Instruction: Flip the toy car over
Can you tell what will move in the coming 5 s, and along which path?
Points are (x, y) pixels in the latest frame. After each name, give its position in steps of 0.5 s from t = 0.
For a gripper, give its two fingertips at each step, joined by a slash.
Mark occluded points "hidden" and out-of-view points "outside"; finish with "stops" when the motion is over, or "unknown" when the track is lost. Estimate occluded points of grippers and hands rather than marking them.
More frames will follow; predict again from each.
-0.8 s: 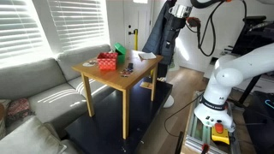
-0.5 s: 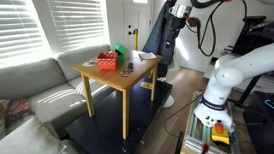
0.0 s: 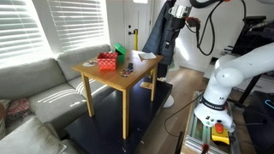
dark blue toy car: (131, 66) (131, 66) (131, 66) (131, 66) (131, 66) (131, 66) (131, 66) (131, 66) (131, 66) (131, 65) (133, 61)
gripper: (172, 45)/(167, 48) (163, 49)/(155, 51) (154, 54)/(144, 54) (148, 57)/(137, 57) (148, 58)/(137, 58) (142, 62)/(130, 60) (137, 64)/(126, 62) (137, 65)/(126, 63) (135, 66)/(127, 65) (133, 66)/(128, 65) (137, 61)/(132, 61)

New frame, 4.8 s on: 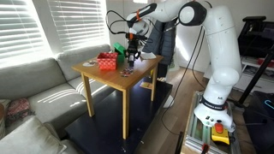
dark blue toy car: (131, 64) (137, 57) (138, 53) (135, 52) (138, 50) (138, 50) (138, 51) (137, 56) (135, 60) stops
gripper: (134, 64)/(129, 63) (142, 55)/(137, 55) (140, 50)/(135, 49) (137, 50)/(133, 49) (140, 47)/(136, 46) (140, 47)/(136, 46) (140, 46)/(136, 46) (138, 52)/(133, 52) (137, 55)/(133, 55) (138, 56)/(131, 57) (138, 57)/(127, 57)

